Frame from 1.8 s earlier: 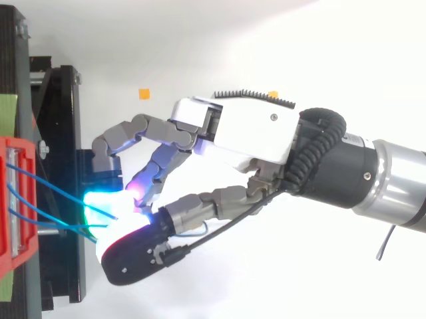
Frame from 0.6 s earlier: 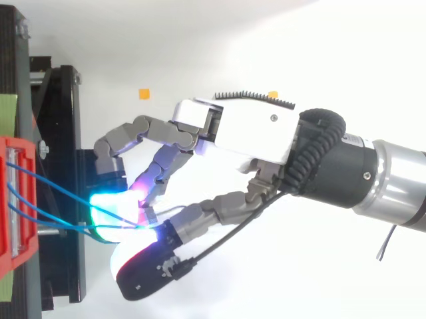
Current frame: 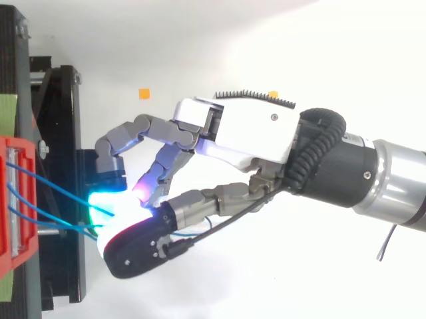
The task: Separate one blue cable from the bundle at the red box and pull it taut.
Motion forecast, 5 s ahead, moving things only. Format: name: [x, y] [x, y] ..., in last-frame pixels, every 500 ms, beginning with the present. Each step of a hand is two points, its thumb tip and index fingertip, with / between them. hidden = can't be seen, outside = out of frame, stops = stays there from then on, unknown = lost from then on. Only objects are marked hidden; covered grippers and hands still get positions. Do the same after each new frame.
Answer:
blue cable: [118, 228] [120, 231] [120, 232] [119, 229] [119, 231] [120, 234] [120, 239] [118, 235] [120, 237] [121, 241] [118, 246]
blue cable: [112, 215] [113, 217] [113, 218] [113, 215] [114, 216] [114, 218] [114, 222] [114, 217] [114, 217] [114, 223] [111, 232]
five-fingered robot hand: [104, 257]/[106, 237] [105, 260]/[110, 237] [112, 272]/[112, 237] [122, 287]/[114, 237] [112, 275]/[114, 237] [106, 266]/[116, 237] [115, 276]/[122, 237] [133, 296]/[126, 239] [106, 255]/[121, 239] [109, 265]/[124, 238] [122, 288]/[123, 240]

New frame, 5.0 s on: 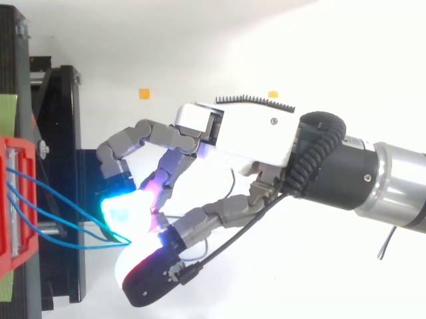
blue cable: [118, 246] [118, 245] [117, 240] [117, 234] [117, 231] [117, 229] [117, 228] [117, 226] [117, 223] [119, 218] [120, 229]
blue cable: [111, 232] [111, 234] [108, 234] [109, 232] [110, 226] [111, 219] [111, 218] [111, 217] [112, 214] [113, 208] [113, 220]
five-fingered robot hand: [122, 288]/[123, 240] [119, 282]/[118, 241] [113, 261]/[110, 240] [110, 265]/[108, 239] [106, 259]/[107, 238] [100, 242]/[105, 237] [102, 245]/[105, 236] [104, 248]/[106, 236] [104, 245]/[106, 233] [101, 230]/[105, 226] [108, 247]/[109, 230]

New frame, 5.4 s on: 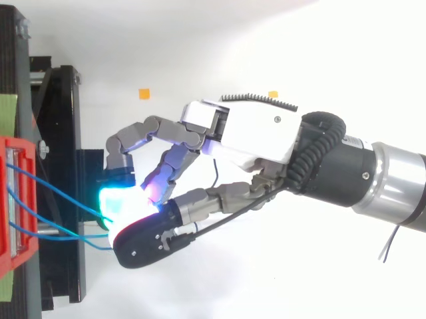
blue cable: [121, 234] [121, 234] [121, 230] [121, 230] [121, 237] [123, 240] [125, 243] [132, 226] [145, 216] [154, 218] [157, 225]
blue cable: [113, 221] [113, 223] [113, 220] [112, 221] [106, 238] [99, 264] [91, 290] [99, 286] stops
blue cable: [106, 249] [106, 248] [106, 248] [106, 248] [106, 250] [106, 255] [105, 259] [106, 261] [107, 258] [108, 255] [108, 254]
five-fingered robot hand: [114, 249]/[114, 232] [114, 254]/[112, 233] [115, 258]/[112, 232] [110, 246]/[112, 233] [106, 241]/[108, 240] [111, 255]/[107, 245] [115, 269]/[107, 249] [125, 256]/[119, 238] [138, 249]/[136, 229] [141, 246]/[141, 230] [139, 253]/[144, 237]

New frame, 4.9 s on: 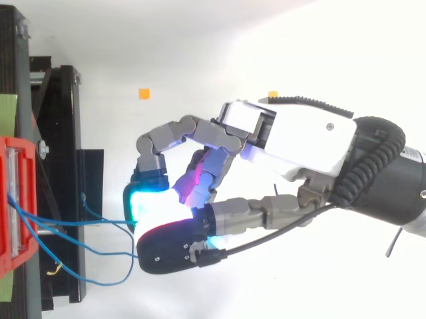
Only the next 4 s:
blue cable: [157, 223] [158, 233] [171, 229] [176, 227] stops
blue cable: [99, 284] [97, 286] [109, 251] [115, 239] [119, 235] stops
blue cable: [108, 254] [108, 255] [111, 214] [110, 209] stops
five-fingered robot hand: [138, 251]/[143, 235] [141, 261]/[147, 245] [192, 253]/[191, 240] [209, 250]/[209, 237] stops

